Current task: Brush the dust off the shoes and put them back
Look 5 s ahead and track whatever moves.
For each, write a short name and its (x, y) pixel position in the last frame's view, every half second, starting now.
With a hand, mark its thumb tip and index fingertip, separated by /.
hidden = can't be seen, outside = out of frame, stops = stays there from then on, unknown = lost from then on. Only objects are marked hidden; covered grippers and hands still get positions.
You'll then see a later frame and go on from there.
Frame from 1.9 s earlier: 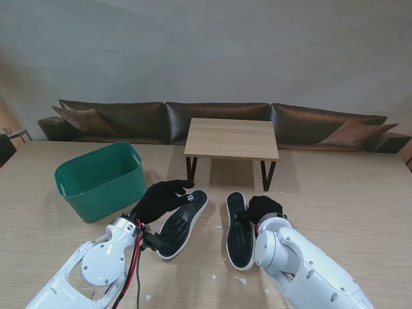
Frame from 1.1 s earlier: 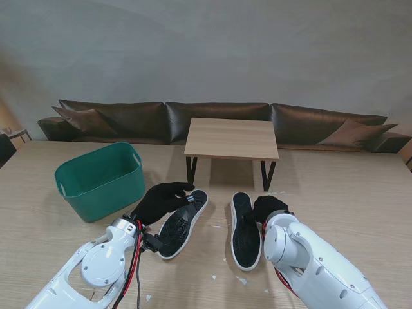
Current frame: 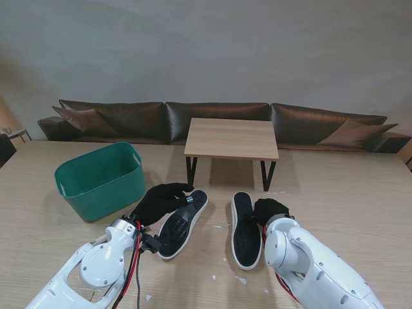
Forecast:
left five-fingered robot hand: (192, 199)/(193, 189) (192, 200)/(193, 189) (192, 200)/(194, 189) (193, 203)/(192, 192) (187, 214)/(187, 201) (162, 223)/(161, 209) (137, 231)/(134, 216) (113, 239)/(108, 223) (114, 243)/(111, 224) (115, 244)/(112, 225) (115, 242)/(115, 223)
right five-fingered robot hand: (246, 217)/(256, 206) (249, 214)/(258, 203) (248, 203)/(261, 194) (244, 200)/(248, 192) (247, 201)/(251, 192) (245, 202)/(249, 193) (243, 203)/(247, 194) stops

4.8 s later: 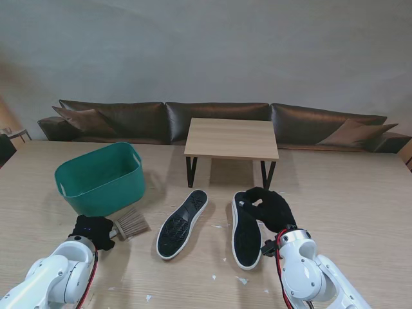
small brush with brown bristles: (124, 228) (127, 230) (129, 230) (128, 228) (127, 230) (126, 233) (125, 237) (125, 240) (126, 240) (127, 239) (128, 235)
left five-fingered robot hand: (115, 243)/(113, 225) (116, 240)/(119, 220) (117, 240)/(121, 219) (119, 241)/(118, 219) (120, 239)/(115, 222) (119, 240)/(115, 225) (117, 243)/(116, 227) (117, 245)/(117, 227) (117, 245)/(118, 227) stops

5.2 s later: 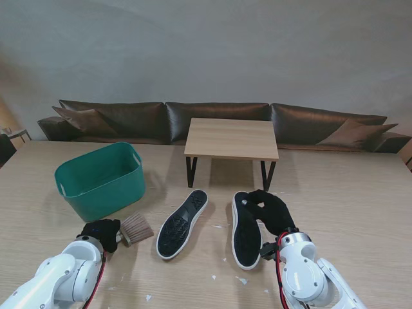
small brush with brown bristles: (129, 233) (128, 233) (128, 233) (129, 233) (127, 235) (126, 234) (124, 235) (123, 236) (123, 236) (123, 233) (141, 219)
left five-fingered robot hand: (120, 238)/(120, 223) (120, 238)/(120, 224) (120, 238)/(120, 225) (121, 237)/(121, 225) (117, 239)/(119, 228) (117, 238)/(118, 231) (116, 239)/(115, 231) (116, 242)/(114, 232) (116, 245)/(114, 233) (117, 243)/(113, 229) (134, 229)/(131, 214)

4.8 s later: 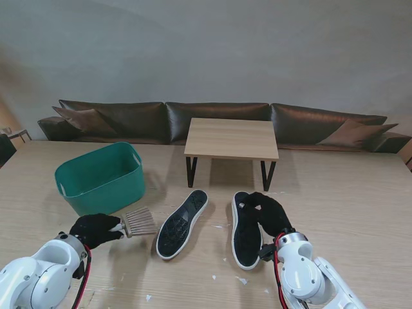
small brush with brown bristles: (129, 225) (157, 209) (172, 203) (166, 214) (159, 222) (158, 221) (179, 203) (168, 217) (156, 234) (173, 226) (197, 217)
left five-fingered robot hand: (123, 235)/(120, 220) (152, 220)/(149, 204) (168, 213)/(165, 198) (161, 223)/(159, 208) (152, 232)/(152, 216) (150, 232)/(150, 214) (173, 212)/(172, 197) (162, 227)/(161, 212) (149, 245)/(149, 227) (167, 237)/(167, 219) (190, 227)/(191, 210)
right five-fingered robot hand: (241, 205)/(245, 198) (242, 202)/(246, 195) (244, 199)/(247, 192) (245, 199)/(248, 192) (245, 199)/(248, 193) (245, 200)/(247, 194) (246, 200)/(248, 193) (246, 199)/(248, 193) (246, 198)/(248, 192) (251, 195)/(253, 189) (256, 189)/(259, 184)

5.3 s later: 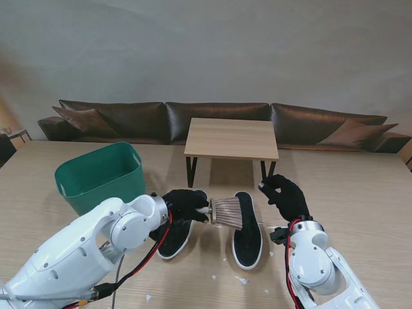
small brush with brown bristles: (215, 211) (219, 206) (222, 206) (222, 213) (218, 230) (210, 238) (214, 224) (218, 209) (220, 219) (219, 229) (213, 226)
left five-fingered robot hand: (207, 220)/(208, 203) (212, 214)/(213, 198) (215, 214)/(215, 199) (214, 221)/(215, 206) (210, 238)/(212, 221) (202, 245)/(204, 229) (206, 231)/(209, 215) (211, 217)/(213, 201) (212, 226)/(214, 209) (210, 236)/(213, 219) (205, 234)/(208, 216)

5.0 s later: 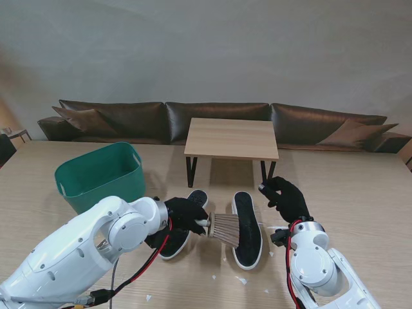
small brush with brown bristles: (213, 226) (184, 180) (153, 149) (129, 140) (114, 143) (104, 150) (101, 158) (99, 166) (104, 183) (105, 187) (105, 187)
left five-fingered robot hand: (205, 234)/(208, 216) (177, 190)/(177, 173) (148, 160)/(145, 144) (124, 150)/(121, 136) (111, 153)/(106, 140) (101, 160)/(97, 148) (97, 167)/(94, 154) (95, 171)/(93, 156) (94, 172)/(92, 158) (112, 171)/(108, 157) (136, 174)/(131, 160)
right five-fingered robot hand: (260, 187)/(263, 182) (258, 188)/(262, 184) (256, 190)/(259, 186) (252, 193)/(255, 188) (250, 194)/(253, 190) stops

